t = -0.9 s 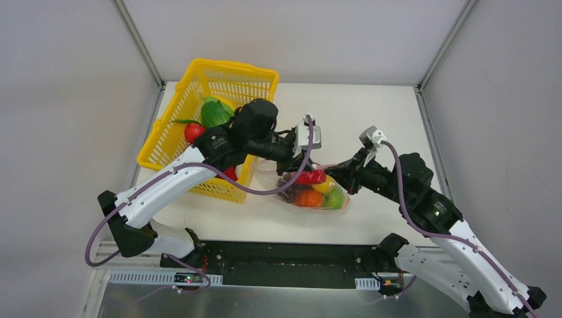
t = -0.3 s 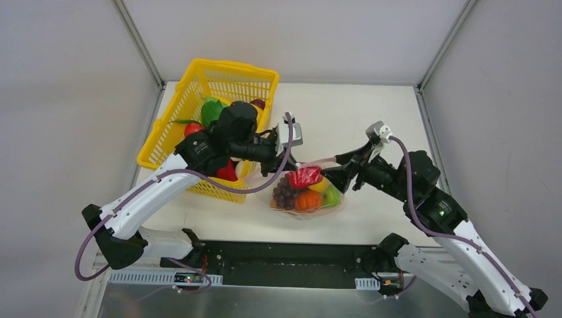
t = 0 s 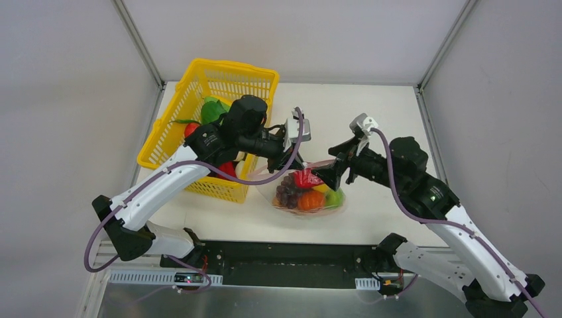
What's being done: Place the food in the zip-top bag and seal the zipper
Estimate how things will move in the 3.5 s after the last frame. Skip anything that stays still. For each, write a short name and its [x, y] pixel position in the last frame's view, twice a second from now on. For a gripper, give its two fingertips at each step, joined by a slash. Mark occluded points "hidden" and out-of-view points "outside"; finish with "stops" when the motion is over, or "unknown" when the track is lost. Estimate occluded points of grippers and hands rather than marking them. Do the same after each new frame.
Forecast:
clear zip-top bag filled with toy food: [307, 190] [307, 191] [310, 191] [317, 186] [328, 147] [338, 142] [323, 183] [320, 192]
robot's left gripper: [306, 166]/[306, 166] [306, 167]/[306, 168] [298, 168]/[298, 169] [271, 168]/[271, 169] [262, 144]/[279, 167] [232, 142]/[255, 158] [217, 144]/[244, 152] [192, 150]/[221, 147]
robot's right gripper: [312, 169]/[328, 151] [312, 169]/[314, 165] [322, 166]/[322, 166] [334, 158]/[334, 158] [337, 125]/[337, 125] [324, 121]/[325, 121] [298, 176]/[311, 164] [341, 142]/[366, 149]

